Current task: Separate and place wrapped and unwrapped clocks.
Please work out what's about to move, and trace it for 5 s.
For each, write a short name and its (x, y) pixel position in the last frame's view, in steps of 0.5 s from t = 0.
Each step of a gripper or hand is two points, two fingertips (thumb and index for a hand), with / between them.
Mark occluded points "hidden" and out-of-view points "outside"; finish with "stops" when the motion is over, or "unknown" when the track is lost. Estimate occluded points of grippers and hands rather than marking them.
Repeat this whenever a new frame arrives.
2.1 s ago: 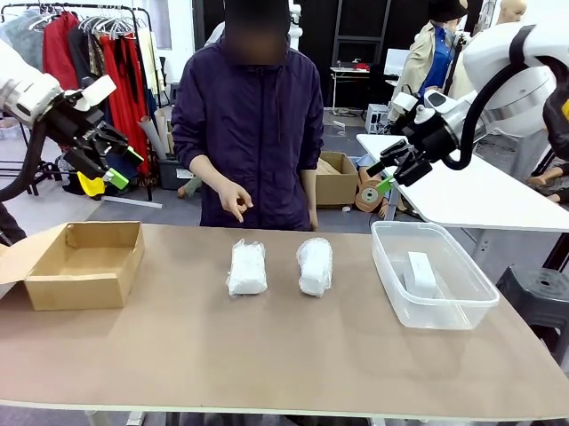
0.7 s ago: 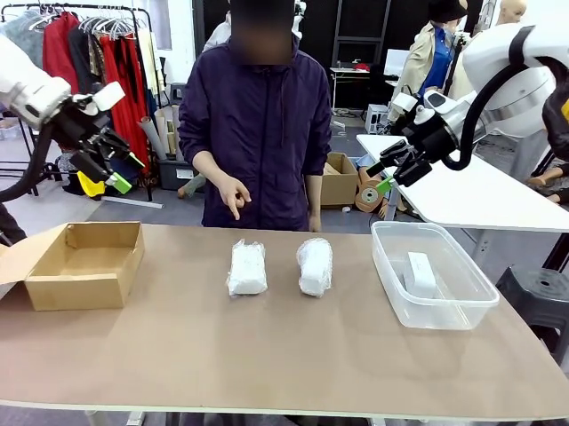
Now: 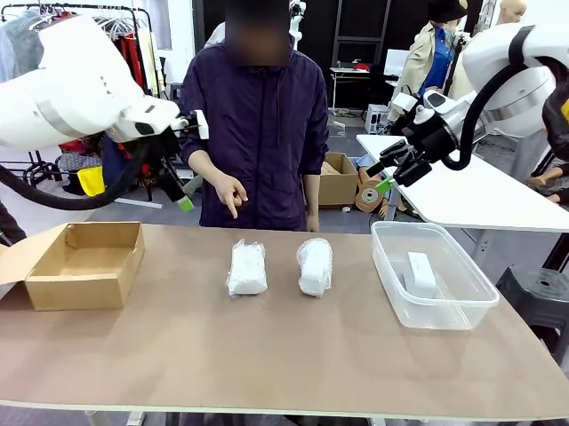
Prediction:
robot's left gripper: (186, 206)/(180, 185) (191, 209)/(184, 188) (190, 209)/(184, 187) (208, 215)/(198, 197) (253, 219)/(226, 213) (265, 222)/(236, 220) (264, 223)/(235, 222) (269, 235)/(237, 238) (266, 247)/(233, 248) (265, 257)/(232, 257) (264, 267)/(232, 267)

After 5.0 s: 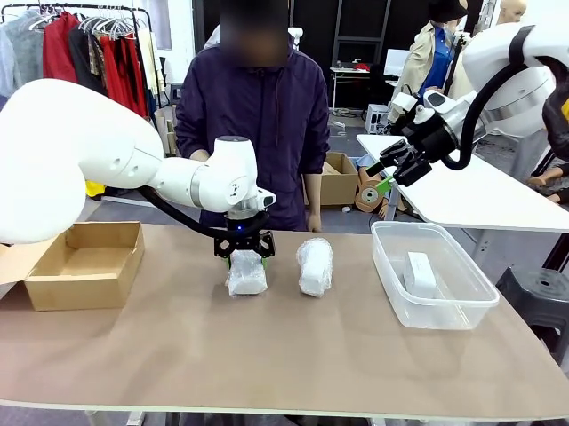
bubble-wrapped white clock: (247, 269) (247, 269) (248, 268) (247, 258) (238, 237) (224, 206) (221, 184) stops
hand on the left: outside (203, 229)/(198, 238) (204, 228)/(199, 238) (204, 230)/(199, 239) (204, 230)/(199, 240) (204, 230)/(199, 240) (209, 230)/(205, 240) (219, 230)/(213, 240) (228, 231)/(222, 240) outside outside
hand on the right: (310, 230)/(314, 238) (309, 231)/(312, 239) (307, 231)/(310, 239) (305, 232)/(308, 240) (305, 232)/(308, 241) (306, 232)/(310, 241) (310, 232)/(313, 241) (319, 231)/(321, 240) (328, 231)/(329, 240) outside outside
robot's left gripper: (264, 267)/(232, 267) (266, 269)/(233, 269) (264, 270)/(237, 269) (266, 259)/(238, 259) (257, 237)/(227, 236) (246, 208)/(214, 206) (242, 179)/(209, 177) stops

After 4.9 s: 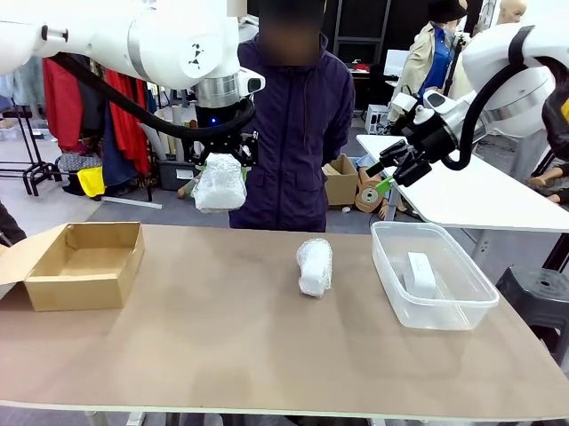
bubble-wrapped white clock: (221, 183) (204, 180) (131, 190) (74, 197) (76, 197) (71, 205) (65, 215) (66, 225) (72, 237) (71, 248) (68, 254)
robot's left gripper: (243, 179)/(210, 177) (226, 178)/(191, 175) (142, 192)/(104, 186) (96, 199)/(58, 188) (101, 199)/(64, 188) (97, 204)/(59, 194) (87, 217)/(52, 208) (86, 224)/(54, 212) (94, 240)/(65, 227) (93, 251)/(64, 238) (86, 258)/(56, 246)

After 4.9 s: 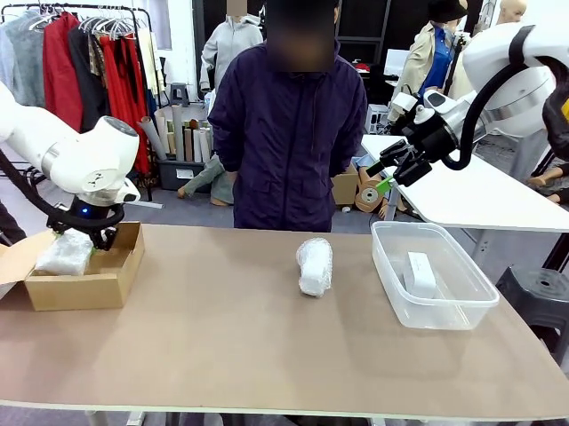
bubble-wrapped white clock: (68, 253) (68, 256) (68, 259) (68, 260) (71, 261) (74, 262) stops
robot's left gripper: (88, 257)/(58, 244) (85, 262)/(56, 249) (87, 265)/(58, 252) (87, 266)/(58, 254) (87, 266)/(56, 252) (91, 264)/(56, 248) (96, 251)/(60, 236) (108, 242)/(71, 229) stops

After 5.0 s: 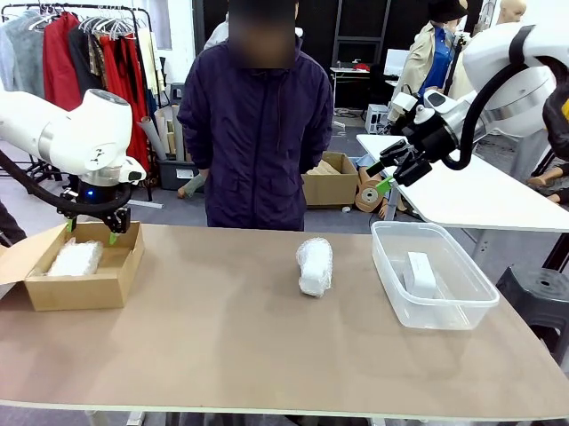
hand on the right: outside outside outside outside outside outside outside outside (334, 232)/(344, 236) (322, 208)/(332, 220) (312, 194)/(322, 211)
robot's left gripper: (109, 242)/(73, 230) (109, 242)/(73, 230) (117, 245)/(88, 231) (120, 228)/(113, 213) (121, 199)/(131, 183) (131, 187)/(144, 170) stops

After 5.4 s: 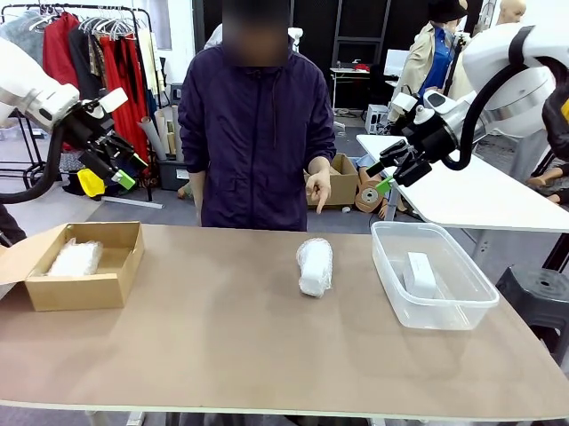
hand on the left: (204, 224)/(201, 233) (204, 224)/(202, 233) (203, 224)/(200, 233) (202, 224)/(199, 233) (201, 224)/(198, 233) (201, 224)/(198, 233) (201, 224)/(199, 233) (203, 224)/(200, 233) (204, 224)/(202, 233) (209, 224)/(206, 233) (215, 224)/(212, 233)
robot's left gripper: (132, 185)/(145, 168) (132, 185)/(145, 168) (132, 185)/(145, 168) (132, 185)/(145, 168) (133, 186)/(145, 169) (188, 200)/(193, 186) (229, 214)/(222, 201) (248, 214)/(242, 204) (250, 218)/(242, 207) (269, 228)/(256, 215) (306, 229)/(283, 218)

